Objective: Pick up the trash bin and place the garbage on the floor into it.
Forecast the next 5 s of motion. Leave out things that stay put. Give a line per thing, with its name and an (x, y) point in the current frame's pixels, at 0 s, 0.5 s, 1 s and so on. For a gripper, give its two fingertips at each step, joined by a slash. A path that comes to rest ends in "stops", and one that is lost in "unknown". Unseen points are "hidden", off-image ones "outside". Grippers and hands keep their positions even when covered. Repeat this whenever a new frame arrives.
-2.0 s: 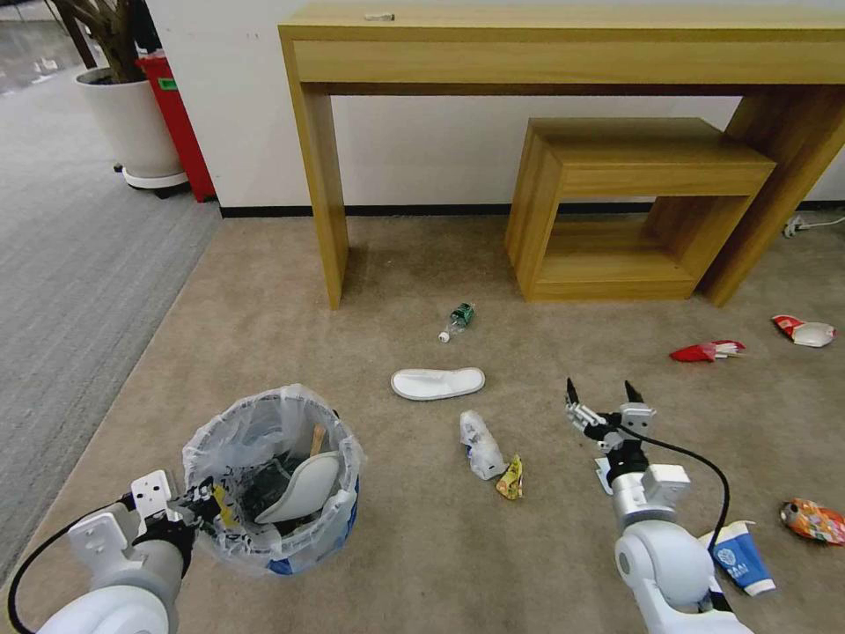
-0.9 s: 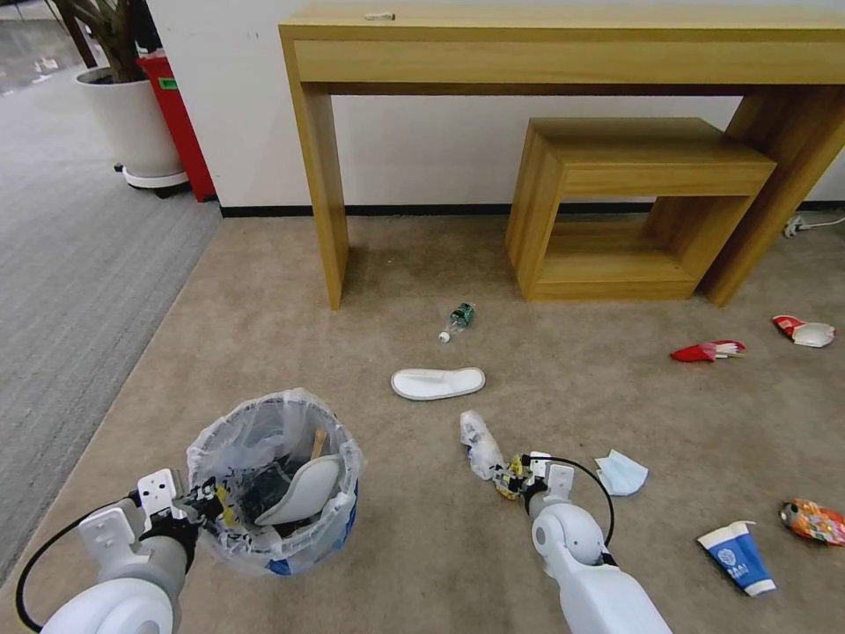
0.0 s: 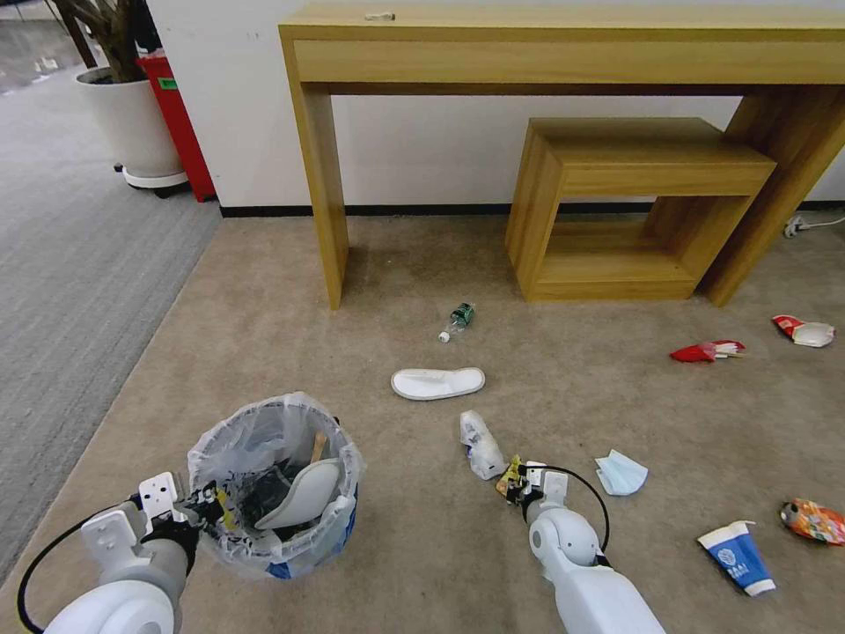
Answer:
blue trash bin with plastic liner: (275, 485) (276, 486) (281, 488) (295, 490) (303, 489) (304, 489) (296, 489) (289, 479) (268, 468) (257, 471) (251, 476)
yellow snack wrapper: (510, 478) (504, 468) (463, 393) (384, 402) (328, 438) (295, 491) (294, 502) (288, 491) (265, 479) (252, 482) (246, 487)
robot's left gripper: (214, 486)/(214, 486) (215, 486)/(215, 486) (222, 488)/(222, 488) (237, 491)/(238, 491) (246, 489)/(246, 489) (248, 488)/(249, 488) (236, 488)/(237, 488) (229, 477)/(229, 477) (203, 467)/(204, 467) (190, 472)/(190, 472) (187, 476)/(187, 476)
robot's right gripper: (522, 481)/(511, 479) (512, 468)/(512, 468) (475, 392)/(475, 392) (383, 395)/(383, 396) (335, 440)/(335, 440) (327, 457)/(318, 476) (382, 399)/(348, 438) (532, 351)/(484, 361) (583, 361)/(533, 363) stops

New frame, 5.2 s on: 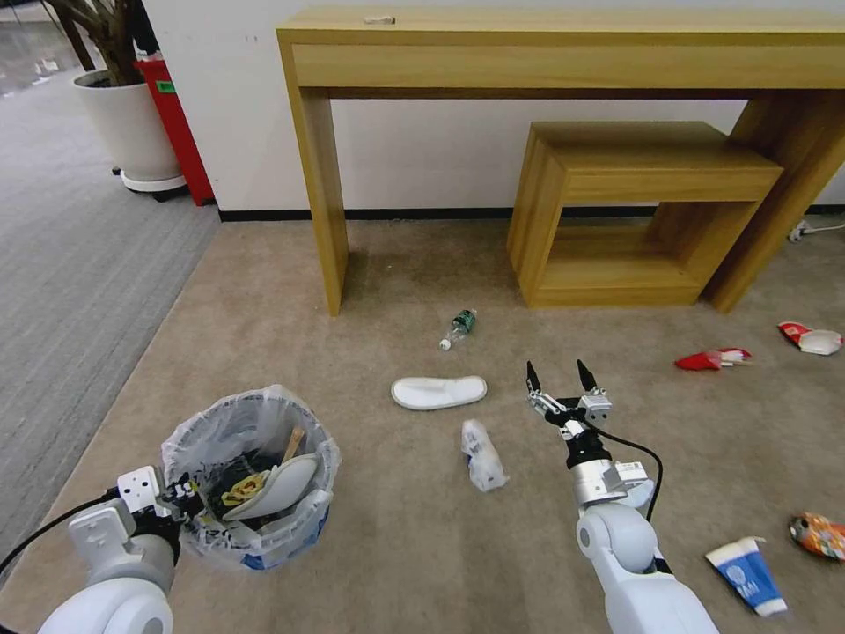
blue trash bin with plastic liner: (251, 478) (254, 480) (257, 482) (258, 485) (255, 488) (254, 490) (256, 492) (268, 495) (296, 504) (302, 497) (308, 489)
yellow snack wrapper: (246, 489) (248, 491) (251, 494) (251, 497) (248, 500) (247, 502) (248, 503) (260, 507) (285, 516) hidden hidden
crumpled white plastic bag: (483, 457) (486, 472) (488, 486) (490, 495) (490, 495) (490, 495) (487, 488) (454, 444) (365, 386) (334, 428) (303, 470)
white slipper: (438, 392) (439, 403) (440, 415) stops
robot's left gripper: (187, 477)/(187, 477) (190, 479)/(191, 479) (192, 481)/(193, 481) (192, 486)/(193, 486) (189, 490)/(190, 489) (192, 490)/(192, 490) (192, 491)/(192, 491) (206, 497)/(206, 497) (240, 501)/(241, 501) (247, 487)/(248, 487) (252, 483)/(252, 482)
robot's right gripper: (579, 363)/(529, 365) (578, 367)/(528, 368) (571, 372)/(521, 375) (535, 408)/(490, 417) (514, 468)/(471, 476) (508, 476)/(475, 484) (497, 479)/(485, 482) (445, 408)/(445, 408) (350, 378)/(350, 379) (299, 440)/(297, 442) (320, 433)/(298, 462)

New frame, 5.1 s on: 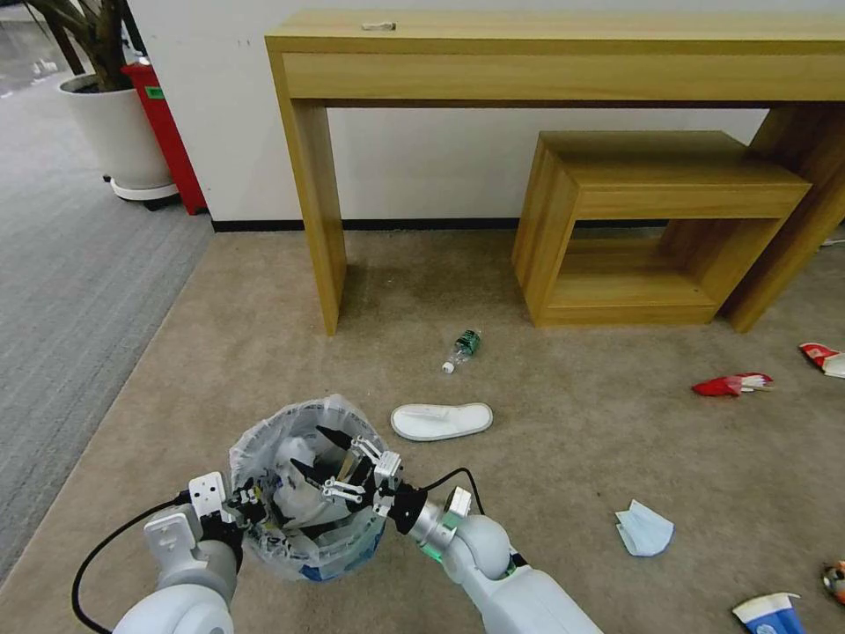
blue trash bin with plastic liner: (309, 487) (294, 489) (277, 479) (273, 470) (269, 474) (271, 475) (271, 477) (268, 478) (273, 479) stops
crumpled white plastic bag: (297, 478) (287, 473) (271, 465) (268, 456) (264, 458) (265, 460) (265, 461) (262, 462) (266, 464) stops
white slipper: (441, 421) (441, 421) (441, 421) (441, 421) (441, 421) (441, 421) (441, 421) (441, 421) (441, 422) (442, 432) (444, 468)
robot's left gripper: (251, 483)/(251, 483) (234, 487)/(235, 486) (217, 481)/(218, 480) (212, 472)/(213, 471) (206, 476)/(207, 476) (208, 478)/(208, 478) (208, 478)/(209, 477) (204, 478)/(205, 478) (209, 480)/(209, 479) stops
robot's right gripper: (322, 430)/(296, 465) (392, 359)/(349, 389) (543, 337)/(493, 346) (573, 357)/(522, 364) (573, 368)/(520, 374) (618, 369)/(563, 391) (598, 367)/(545, 386) (569, 366)/(518, 377) (554, 373)/(504, 379) (553, 375)/(504, 382) (526, 386)/(481, 400)

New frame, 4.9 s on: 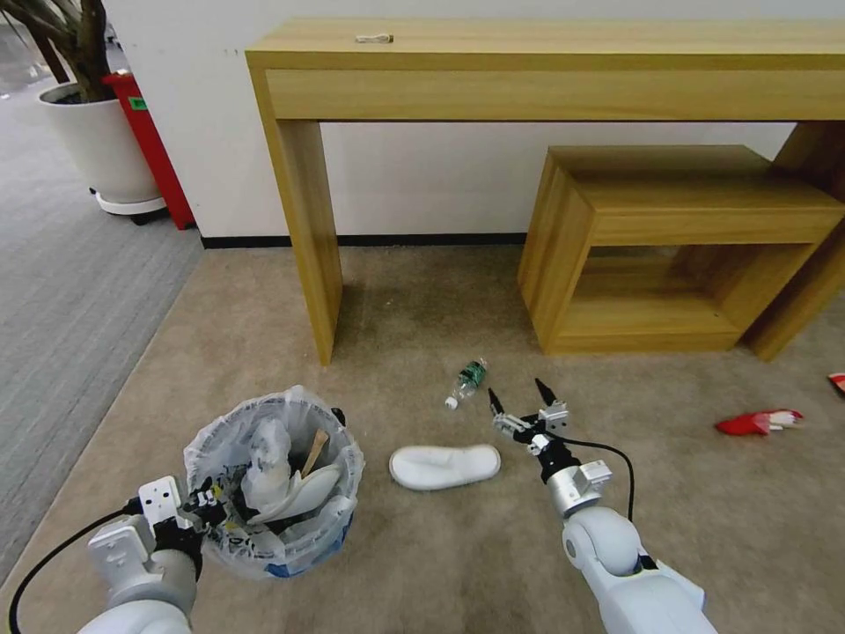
blue trash bin with plastic liner: (275, 482) (272, 486) (271, 487) (273, 486) (275, 485) (275, 486) (276, 488) (278, 494) (294, 497) (305, 486) (308, 486)
crumpled white plastic bag: (268, 466) (265, 470) (264, 472) (266, 472) (268, 472) (269, 472) (269, 474) (270, 481) (288, 486) (293, 478) (297, 474)
white slipper: (444, 466) (445, 473) (445, 473) (445, 473) (444, 469) (443, 459) (441, 442) (414, 413) (309, 432) (260, 441) (230, 465)
robot's left gripper: (210, 483)/(210, 482) (209, 486)/(210, 486) (205, 489)/(206, 489) (213, 488)/(214, 488) (216, 487)/(217, 487) (216, 489)/(217, 489) (216, 488)/(216, 487) (215, 496)/(216, 495) (236, 493)/(237, 493) (242, 485)/(243, 485) (245, 485)/(245, 484)
robot's right gripper: (537, 381)/(491, 391) (465, 409)/(435, 445) (433, 428)/(421, 471) (431, 440)/(424, 483) (431, 445)/(425, 475) (435, 458)/(433, 464) (427, 438)/(426, 439) (423, 383)/(423, 383) (306, 423)/(306, 423) (253, 433)/(253, 433) (217, 458)/(217, 458)

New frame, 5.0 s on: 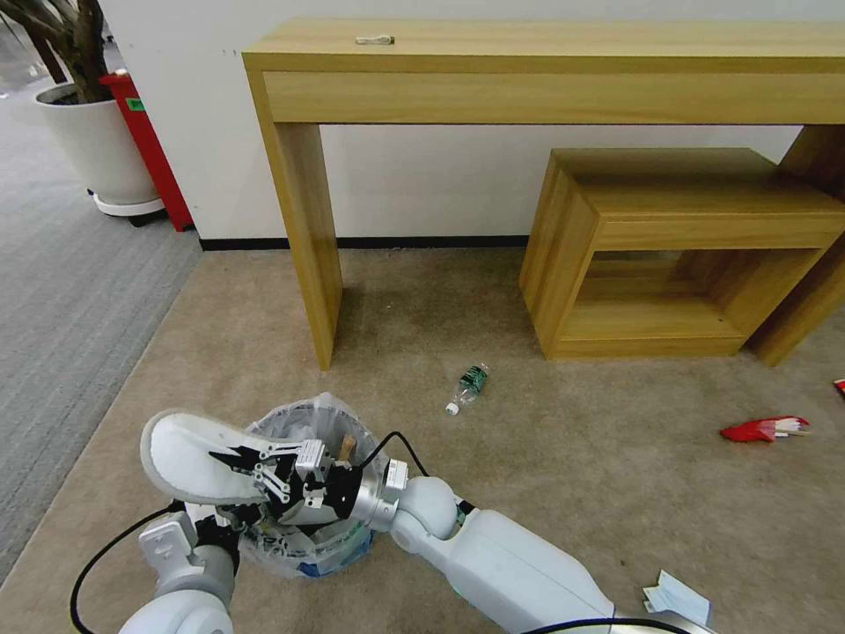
blue trash bin with plastic liner: (308, 486) (307, 486) (306, 487) (306, 487) (306, 487) (288, 482) (308, 482) (306, 491) (305, 489) stops
crumpled white plastic bag: (297, 474) (297, 473) (297, 474) (297, 474) (297, 474) (277, 472) (298, 473) (298, 482) stops
white slipper: (230, 465) (228, 470) (225, 465) (235, 466) (275, 474) (261, 466) (275, 466) (277, 472) (277, 472) (282, 470) (287, 467)
robot's left gripper: (245, 485)/(245, 484) (247, 484)/(247, 484) (242, 486)/(243, 486) (243, 486)/(244, 486) (244, 486)/(244, 486) (225, 479)/(226, 479) (226, 481)/(226, 480) (248, 492)/(248, 491) (245, 488)/(246, 488) stops
robot's right gripper: (217, 458)/(217, 458) (222, 449)/(219, 453) (214, 431)/(214, 431) (223, 435)/(223, 436) (265, 412)/(247, 437) (342, 340)/(304, 382) (399, 314)/(357, 354) (394, 370)/(359, 435) (302, 447)/(291, 531) (278, 442)/(276, 510) (286, 449)/(285, 474)

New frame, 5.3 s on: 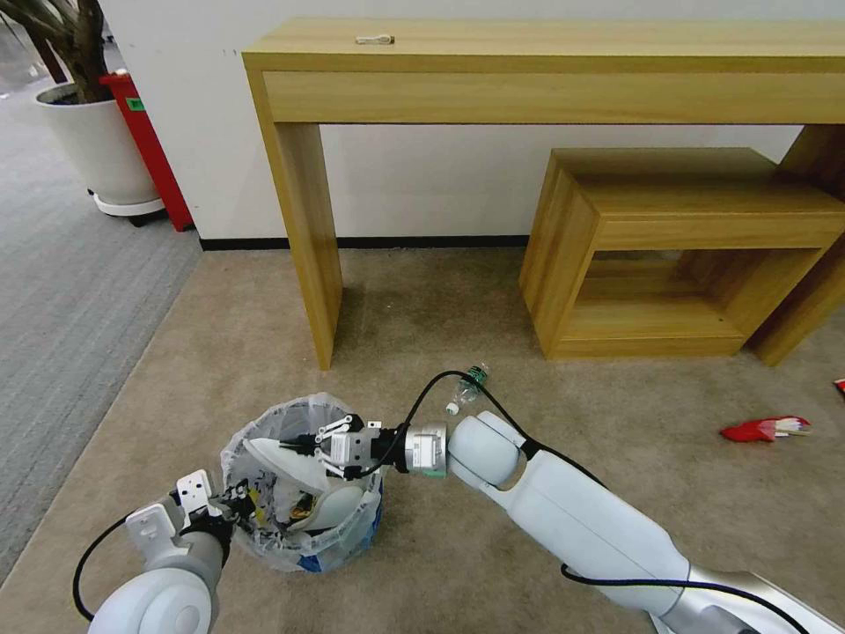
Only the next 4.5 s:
robot's right gripper: (285, 446)/(284, 449) (329, 330)/(318, 345) (543, 286)/(498, 296) (573, 333)/(521, 336) (560, 343)/(510, 342) (563, 347)/(514, 346) (553, 350)/(504, 350) (523, 379)/(479, 373) (472, 414)/(436, 399) (483, 391)/(447, 378)

